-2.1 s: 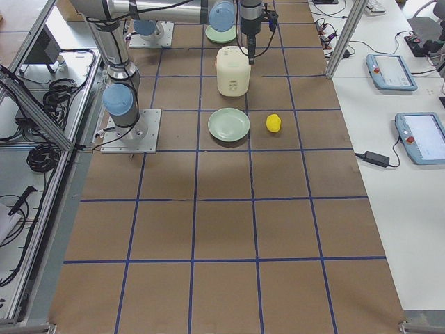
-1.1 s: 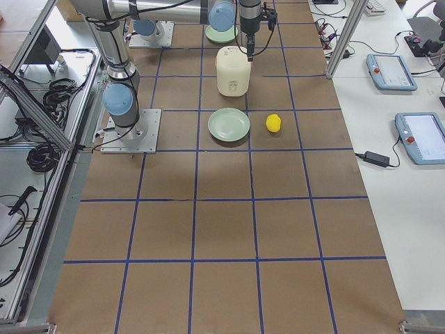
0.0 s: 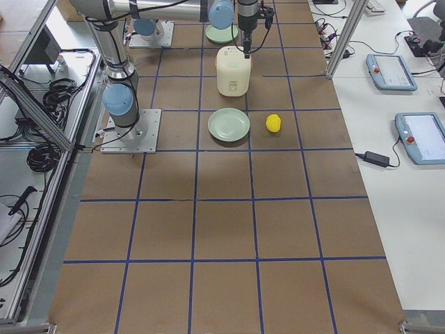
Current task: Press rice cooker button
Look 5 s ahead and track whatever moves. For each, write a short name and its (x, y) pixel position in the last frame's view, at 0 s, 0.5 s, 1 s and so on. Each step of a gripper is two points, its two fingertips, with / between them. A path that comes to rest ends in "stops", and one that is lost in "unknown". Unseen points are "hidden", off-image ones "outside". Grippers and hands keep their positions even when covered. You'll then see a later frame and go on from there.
robot's right gripper: (248, 44)/(247, 58) (240, 45)/(237, 58) (231, 55)/(230, 61) (233, 56)/(232, 59) (237, 57)/(237, 59) (236, 59)/(235, 61) (234, 62)/(234, 63) (235, 62)/(234, 62) (238, 56)/(237, 61) (238, 46)/(235, 58) (243, 46)/(241, 58)

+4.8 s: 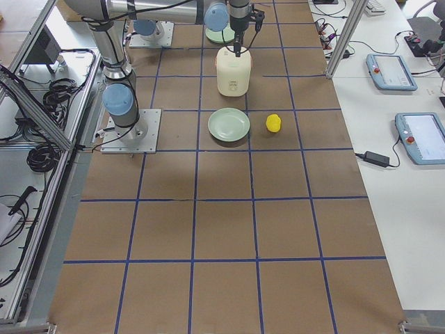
robot's right gripper: (240, 45)/(238, 57) (245, 48)/(244, 62) (247, 48)/(247, 62) (247, 47)/(246, 61) (245, 48)/(244, 62) (244, 44)/(243, 56) (241, 54)/(240, 56) (237, 59)/(237, 60) (234, 64)/(234, 64) stops

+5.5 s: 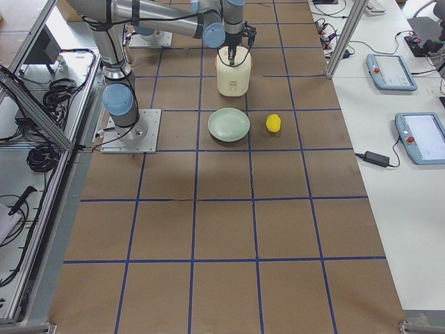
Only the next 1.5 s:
robot's right gripper: (232, 65)/(232, 65) (232, 65)/(232, 66) (240, 52)/(240, 56) (248, 43)/(247, 56)

